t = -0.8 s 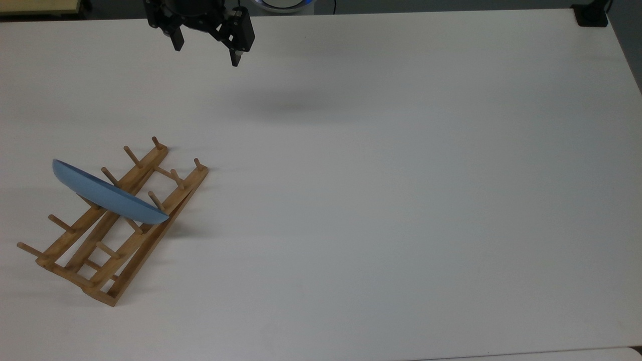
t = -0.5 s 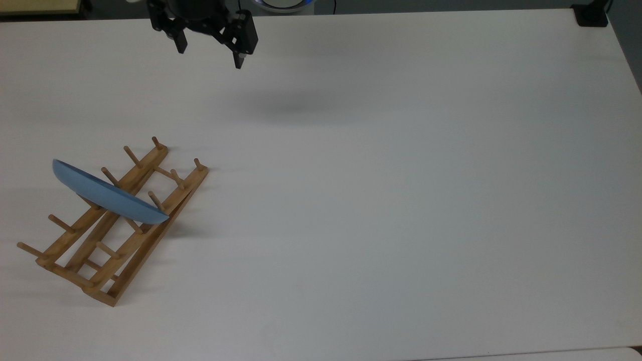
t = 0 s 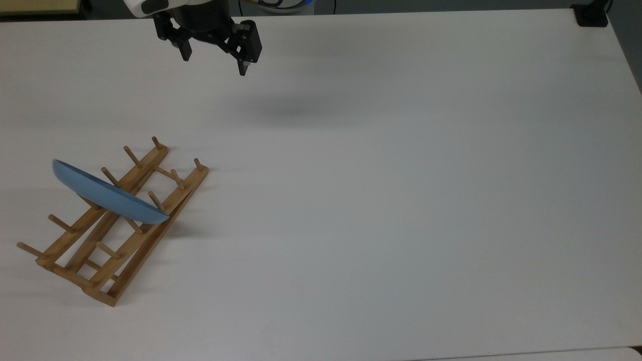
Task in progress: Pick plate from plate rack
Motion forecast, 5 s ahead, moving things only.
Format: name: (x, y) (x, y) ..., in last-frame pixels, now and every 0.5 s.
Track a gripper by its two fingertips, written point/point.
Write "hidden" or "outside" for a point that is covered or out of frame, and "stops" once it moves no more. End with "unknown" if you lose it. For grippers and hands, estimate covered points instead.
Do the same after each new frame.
gripper: (191, 58)/(242, 71) (190, 66)/(241, 78) (175, 80)/(229, 91) (120, 101)/(180, 107) (51, 120)/(110, 123) (46, 150)/(96, 147) (48, 169)/(82, 166) (51, 176)/(76, 174) (59, 176)/(66, 175) (43, 169)/(49, 169) outside/(6, 130)

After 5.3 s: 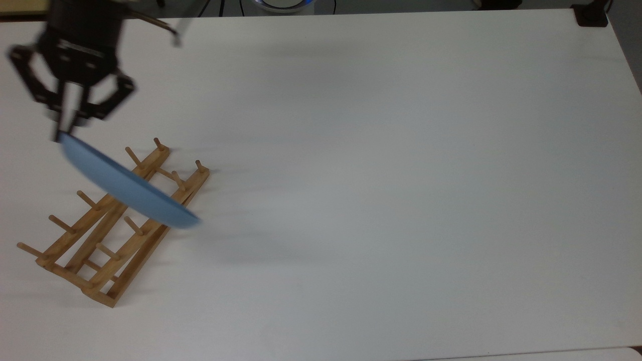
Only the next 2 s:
blue plate: (128, 182) (292, 196) (330, 131) (321, 116) (321, 116)
gripper: (52, 139)/(59, 140) (243, 172)/(248, 172) (285, 120)/(288, 120) (278, 112)/(283, 111) (256, 113)/(284, 109)

